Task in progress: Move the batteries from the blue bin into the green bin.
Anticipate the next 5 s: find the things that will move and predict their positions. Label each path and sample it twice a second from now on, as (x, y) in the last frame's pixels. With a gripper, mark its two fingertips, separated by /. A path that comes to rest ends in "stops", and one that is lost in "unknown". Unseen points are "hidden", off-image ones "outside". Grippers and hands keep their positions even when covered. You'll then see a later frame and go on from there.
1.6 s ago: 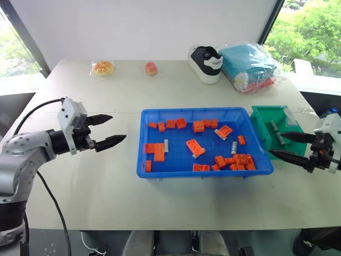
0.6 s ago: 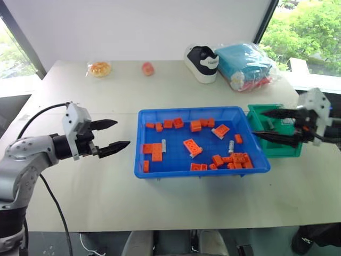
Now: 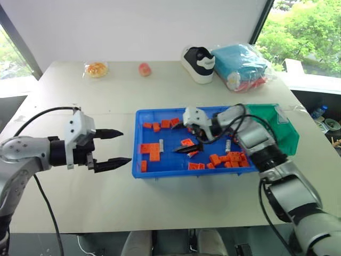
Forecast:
gray battery: (161, 146) (158, 146) (156, 146) (175, 138) (261, 106) hidden hidden (263, 128) (260, 127) hidden hidden
gray battery: (193, 153) (191, 152) (189, 152) (190, 153) (190, 154) (192, 154) (194, 154) (194, 154) hidden hidden (208, 122)
long orange brick: (190, 147) (187, 147) (186, 147) (186, 147) (186, 146) (188, 146) (190, 147) (190, 146) (184, 142) (176, 141) (168, 140)
left gripper: (124, 134)/(132, 159) (124, 132)/(132, 158) (124, 130)/(133, 157) (128, 126)/(136, 152) (132, 125)/(139, 151) (134, 126)/(141, 152) (136, 126)/(144, 152) (136, 126)/(144, 152) (136, 124)/(144, 150) stops
right gripper: (171, 128)/(173, 151) (163, 132)/(164, 154) (157, 136)/(158, 156) (177, 130)/(175, 145) (265, 100)/(257, 113) (233, 110)/(223, 126) (205, 123)/(193, 140) (192, 138)/(183, 153) (184, 139)/(178, 149) (197, 126)/(190, 138) (210, 114)/(202, 126)

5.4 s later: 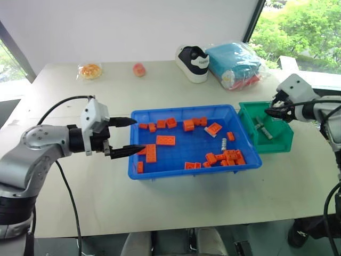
gray battery: (210, 132) (212, 133) (212, 133) (210, 132) (208, 132) (208, 133) (207, 133) (206, 133) (205, 133) (204, 133) (195, 133)
gray battery: (267, 133) (264, 135) (264, 135) (261, 134) (260, 133) hidden hidden hidden hidden hidden hidden
long orange brick: (214, 129) (215, 129) (216, 129) (214, 129) (212, 129) (212, 129) (212, 129) (211, 128) (209, 127) (207, 126) (186, 128)
right gripper: (272, 104)/(264, 111) (237, 97)/(227, 115) (214, 106)/(215, 127) (207, 113)/(215, 132) (201, 118)/(213, 136) (193, 120)/(201, 135) (185, 121)/(190, 134) (196, 118)/(199, 129) (200, 119)/(204, 130) (205, 120)/(209, 132) (186, 124)/(188, 134)

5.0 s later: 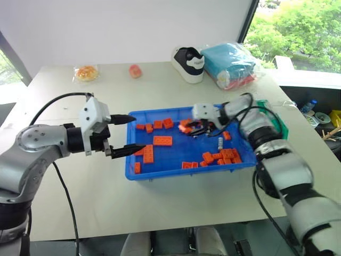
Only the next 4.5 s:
gray battery: (195, 133) hidden (195, 132) (197, 137) (214, 124) (270, 133) hidden (270, 139) (267, 138) (263, 137)
gray battery: (221, 143) hidden hidden hidden (225, 145) (224, 145) (228, 146) (226, 145) (243, 142) (265, 138)
long orange brick: (186, 128) (158, 139) stops
left gripper: (136, 118)/(146, 146) (137, 118)/(147, 145) (140, 121)/(149, 147) (143, 118)/(151, 145) (144, 118)/(152, 145) (149, 116)/(157, 141) (150, 118)/(158, 144) (150, 119)/(158, 146) (151, 117)/(159, 143) (152, 115)/(160, 140)
right gripper: (186, 124)/(188, 134) (169, 126)/(166, 140) (202, 139)/(191, 152) (195, 131)/(190, 139) (213, 123)/(214, 134) (271, 108)/(264, 121) (234, 118)/(219, 134) (226, 130)/(216, 148) (238, 120)/(228, 135) (259, 106)/(246, 120)

